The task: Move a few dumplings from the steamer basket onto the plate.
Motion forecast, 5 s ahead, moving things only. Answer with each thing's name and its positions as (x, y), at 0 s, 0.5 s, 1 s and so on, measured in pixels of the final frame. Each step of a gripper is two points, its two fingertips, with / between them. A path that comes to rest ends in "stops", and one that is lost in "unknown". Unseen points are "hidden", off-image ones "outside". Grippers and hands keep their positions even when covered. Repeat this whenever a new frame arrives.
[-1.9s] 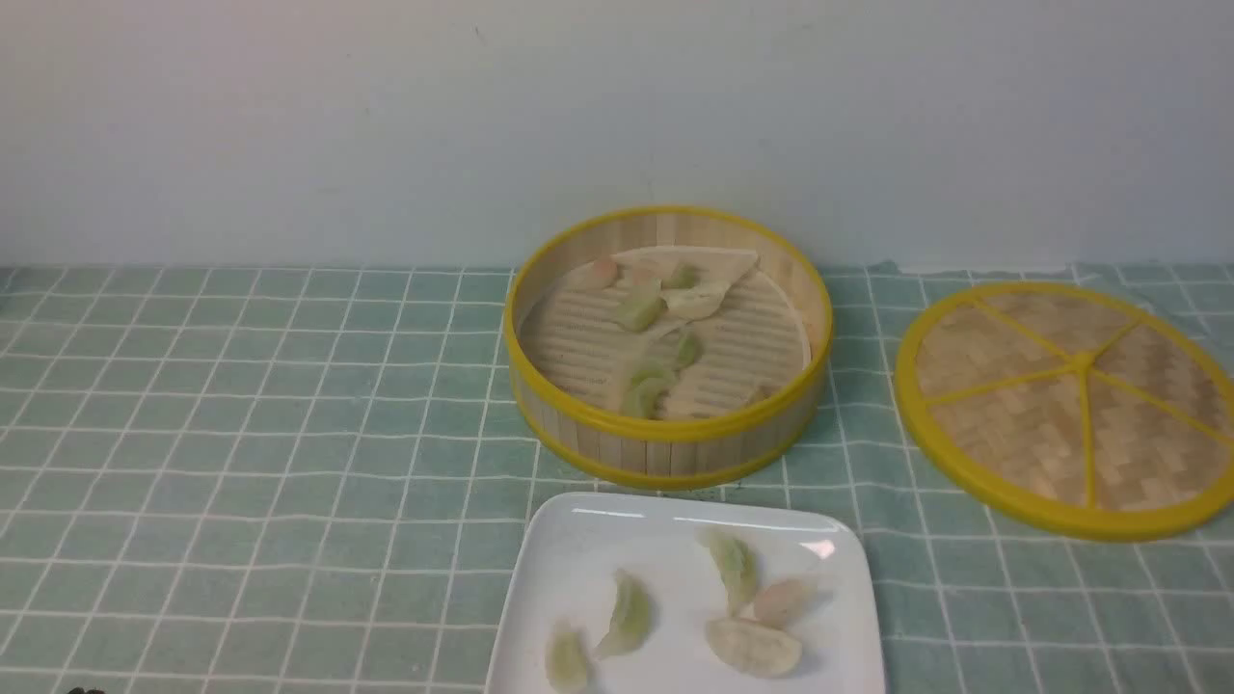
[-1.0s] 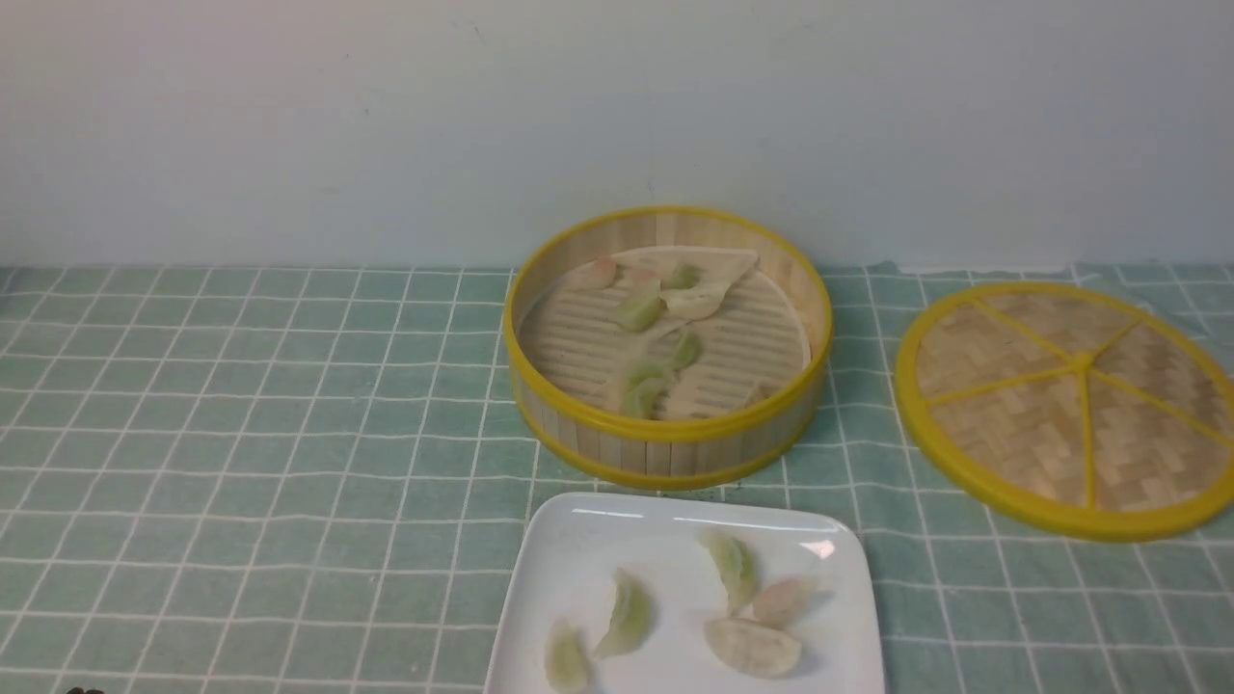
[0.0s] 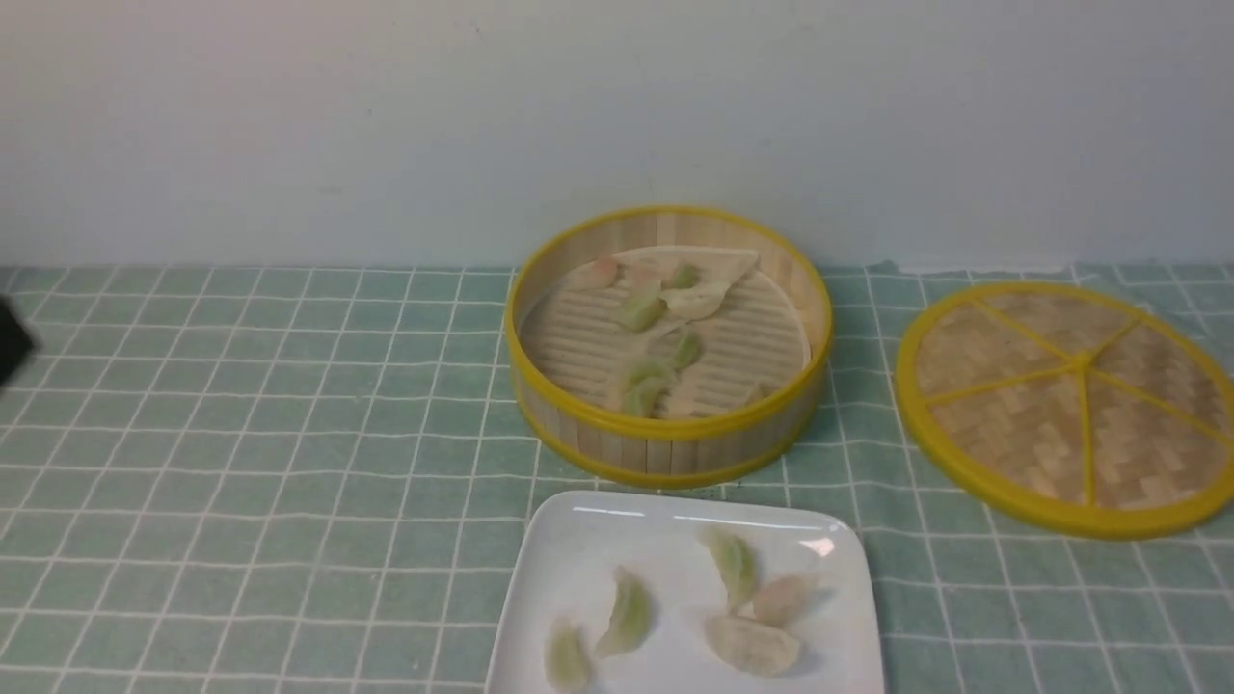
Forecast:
green dumpling: (648, 378) (648, 378) (648, 378) (648, 378) (648, 378) (645, 325) (610, 418) (585, 578) (585, 628) stops
green dumpling: (646, 403) (646, 403) (646, 403) (646, 403) (646, 403) (650, 406) (652, 407) hidden (652, 407) (660, 404) (673, 399)
robot's left gripper: outside (457, 349)/(457, 349) (625, 328)/(626, 329) (625, 354)/(661, 380) (651, 375)/(653, 376) (643, 328)/(644, 329) (608, 284)/(609, 284) (599, 607)/(608, 613) (539, 479)/(554, 487) (319, 469)/(319, 469) (293, 520)/(293, 520)
robot's right gripper: outside outside outside outside outside outside outside outside (1111, 317)/(1112, 317) (766, 304)/(781, 300) (627, 354)/(705, 347)

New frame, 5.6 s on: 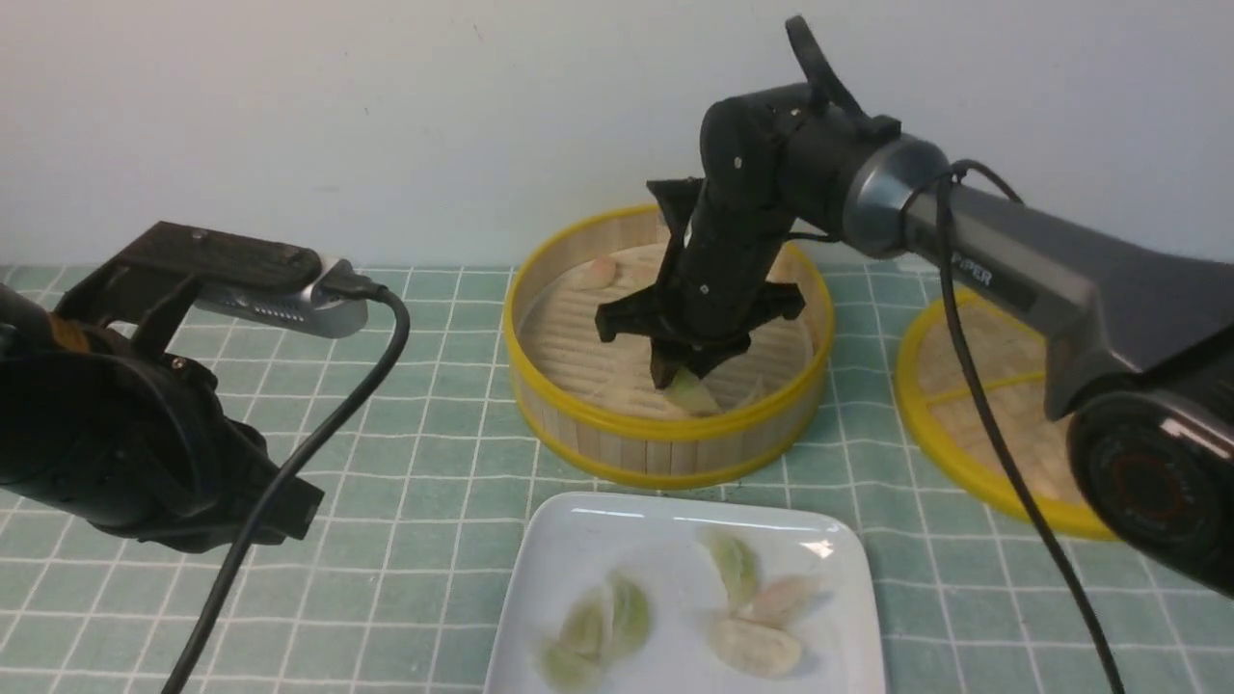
green dumpling: (688, 393) (718, 403) (703, 600) (669, 615) stops
robot's left gripper: (283, 519)/(283, 519) (277, 518)/(277, 518) (277, 519)/(277, 519) (276, 520)/(276, 520) (363, 500)/(363, 500) (417, 443)/(417, 443) (184, 533)/(184, 533) (21, 650)/(21, 650) outside outside outside
robot's right gripper: (660, 375)/(681, 372) (714, 372)/(740, 367) (659, 573)/(707, 550) (853, 308)/(872, 298) outside outside stops

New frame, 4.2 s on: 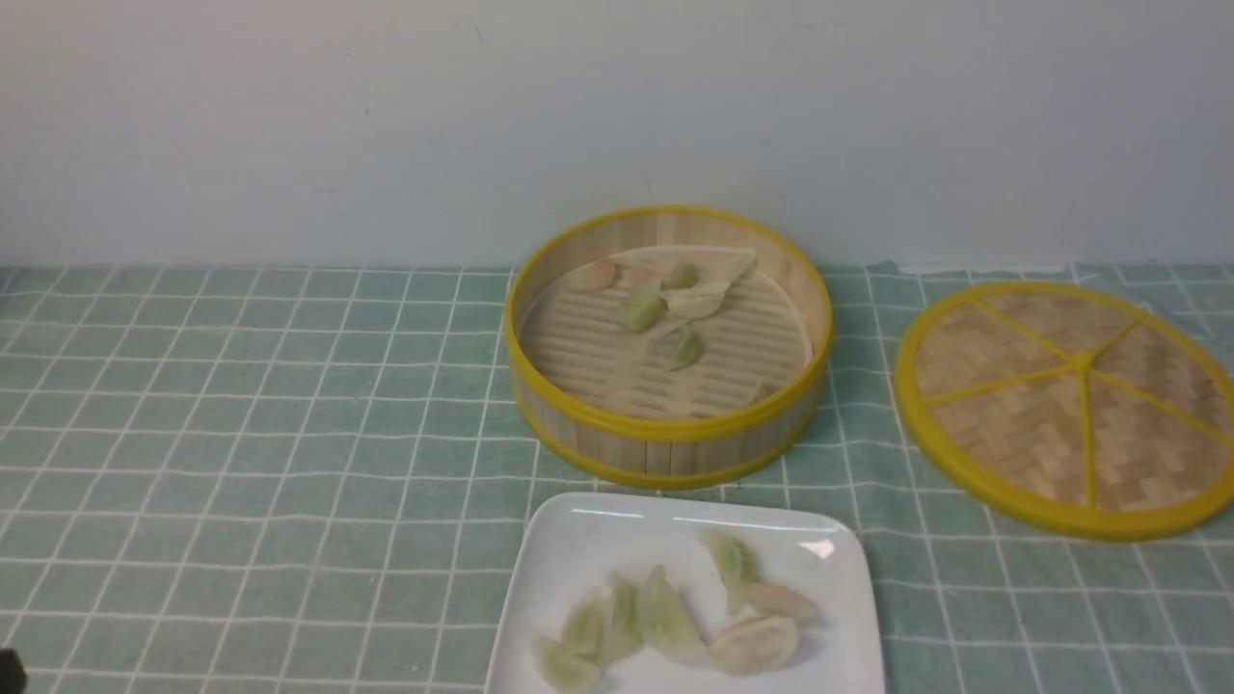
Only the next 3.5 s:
robot's left gripper: (12, 667)/(12, 667) outside stops

